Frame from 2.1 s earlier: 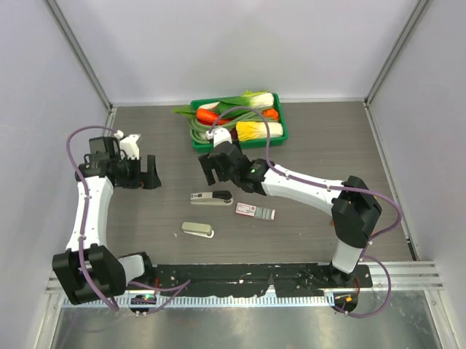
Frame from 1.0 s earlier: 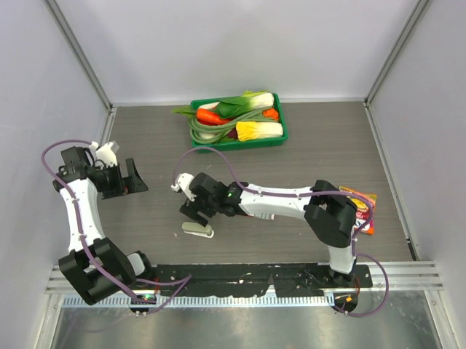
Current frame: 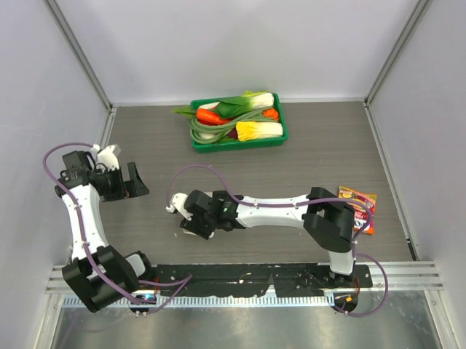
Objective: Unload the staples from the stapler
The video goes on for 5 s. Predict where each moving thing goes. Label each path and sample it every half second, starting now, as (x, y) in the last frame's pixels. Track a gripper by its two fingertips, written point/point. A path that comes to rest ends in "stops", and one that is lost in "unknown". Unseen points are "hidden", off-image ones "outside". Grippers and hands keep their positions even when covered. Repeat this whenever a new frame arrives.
small beige stapler: (198, 230) (192, 219) (187, 205) (191, 198) (195, 194) (193, 198) (192, 198) (197, 205) (201, 210) (203, 209) (204, 212)
robot's left gripper: (126, 195)/(148, 190) (129, 193)/(151, 189) (147, 189)/(169, 192) (164, 193)/(177, 200) (175, 200)/(186, 212) (175, 201)/(184, 215) (178, 208)/(182, 215) (175, 212)/(176, 214) (176, 213)/(178, 215) (178, 204)/(179, 207) (175, 207)/(176, 210)
robot's right gripper: (198, 232)/(203, 219) (201, 232)/(204, 223) (195, 212)/(202, 205) (198, 207)/(206, 203) (199, 202)/(206, 199) (197, 207)/(204, 204) (194, 208)/(201, 206) (200, 218)/(207, 216) (205, 223)/(211, 220) (208, 219)/(214, 215) (207, 225)/(213, 219)

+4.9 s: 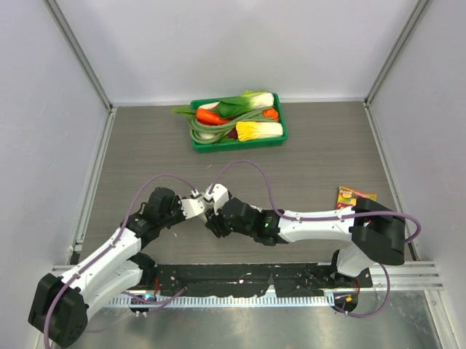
small beige stapler: (205, 214) (195, 199) (178, 191) (169, 193) (166, 193) (165, 193) (165, 193) (165, 193) hidden (165, 193) (165, 193)
long grey and black stapler: (211, 198) hidden (211, 198) (211, 198) (211, 198) (211, 198) (211, 198) (211, 198) (208, 196) (225, 198) (218, 197)
robot's left gripper: (175, 207)/(177, 209) (172, 195)/(183, 212) (127, 173)/(152, 179) (127, 173)/(152, 172) (128, 176)/(154, 174) (149, 175)/(174, 178) (159, 178)/(183, 186) (160, 181)/(184, 190) (167, 186)/(189, 197) (177, 185)/(195, 195) (192, 191)/(200, 196)
robot's right gripper: (207, 226)/(213, 219) (195, 201)/(202, 195) (182, 196)/(189, 191) (167, 196)/(173, 191) (168, 204)/(182, 195) (194, 180)/(208, 168) (218, 205)/(229, 190) (218, 206)/(227, 193) (217, 203)/(222, 196) (228, 201)/(235, 198) (220, 197)/(228, 195)

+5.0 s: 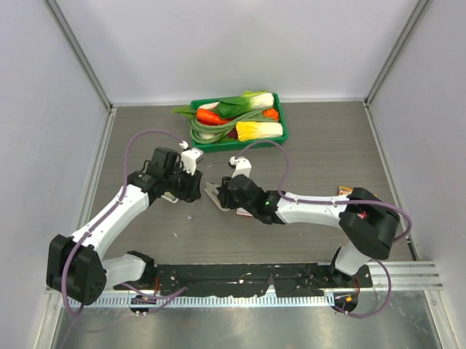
long grey and black stapler: (218, 197) (215, 199) (219, 203) (219, 203) (220, 202) (218, 202) (218, 201) (223, 199) (222, 195) (220, 188) (216, 187)
robot's left gripper: (192, 190)/(200, 195) (187, 184)/(196, 189) (182, 183)/(191, 189) (180, 184)/(190, 190) (179, 186)/(189, 193) (179, 188)/(189, 194) (179, 188)/(189, 194) (176, 185)/(191, 195) (195, 201)/(207, 209) (207, 201)/(223, 209) (210, 204)/(219, 209)
robot's right gripper: (219, 197)/(227, 195) (220, 209)/(227, 206) (218, 212)/(230, 207) (222, 213)/(231, 208) (222, 212)/(229, 208) (216, 209)/(226, 203) (218, 206)/(225, 202) (226, 198)/(233, 195) (223, 194)/(231, 193) (224, 189)/(231, 189) (220, 191)/(227, 191)

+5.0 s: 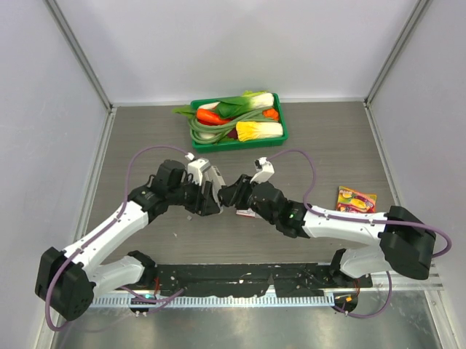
long grey and black stapler: (216, 188) (216, 185) (219, 184) (221, 187) (226, 192) (231, 197) (231, 193) (224, 186) (214, 185) (202, 178) (203, 184)
robot's left gripper: (210, 205)/(219, 209) (213, 203)/(216, 205) (210, 201)/(212, 203) (202, 198)/(204, 201) (199, 193)/(201, 196) (201, 193)/(201, 196) (198, 190)/(199, 193) (211, 177)/(217, 188) (195, 179)/(204, 188) (182, 188)/(192, 196) (177, 184)/(188, 191)
robot's right gripper: (220, 191)/(227, 191) (219, 190)/(225, 191) (218, 194)/(225, 194) (224, 201)/(231, 200) (229, 208)/(236, 206) (241, 220)/(247, 217) (242, 225)/(248, 222) (226, 179)/(234, 177) (217, 180)/(224, 177) (196, 174)/(203, 170) (201, 183)/(207, 178)

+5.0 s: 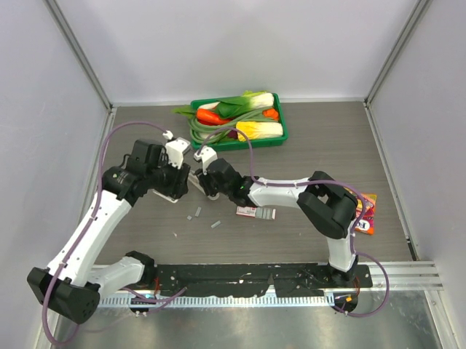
robot's left gripper: (176, 183)/(188, 190) (170, 178)/(182, 181) (161, 174)/(174, 177) (159, 174)/(172, 176) (157, 174)/(170, 176) (157, 173)/(170, 175) (157, 172)/(171, 174) (167, 172)/(180, 175) (193, 176)/(204, 183) (198, 178)/(210, 185) (198, 178)/(210, 185)
robot's right gripper: (201, 184)/(208, 178) (203, 180)/(222, 173) (184, 205)/(202, 203) (196, 205)/(208, 206) (196, 208)/(208, 209) (196, 210)/(205, 211) (198, 211)/(201, 211) (217, 216)/(221, 216) (255, 215)/(258, 215) (262, 209)/(265, 209) (263, 209)/(266, 210)

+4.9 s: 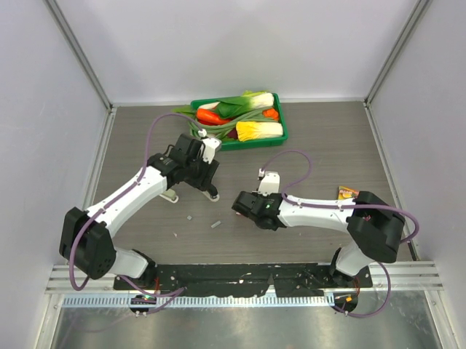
robot's left gripper: (198, 178)/(210, 185) (198, 178)/(210, 185) (197, 178)/(209, 185) (196, 179)/(208, 186) (196, 179)/(207, 187) (196, 179)/(208, 187) (197, 180)/(208, 187) (197, 180)/(208, 187) (197, 180)/(208, 187) (195, 182)/(206, 191) (208, 204)/(216, 215)
robot's right gripper: (263, 209)/(266, 210) (263, 209)/(266, 210) (264, 211)/(267, 211) (264, 211)/(267, 212) (262, 210)/(265, 210) (258, 210)/(265, 211) (257, 210)/(263, 210) (256, 206)/(261, 206) (256, 205)/(264, 206) (236, 210)/(244, 208) (257, 200)/(265, 200)

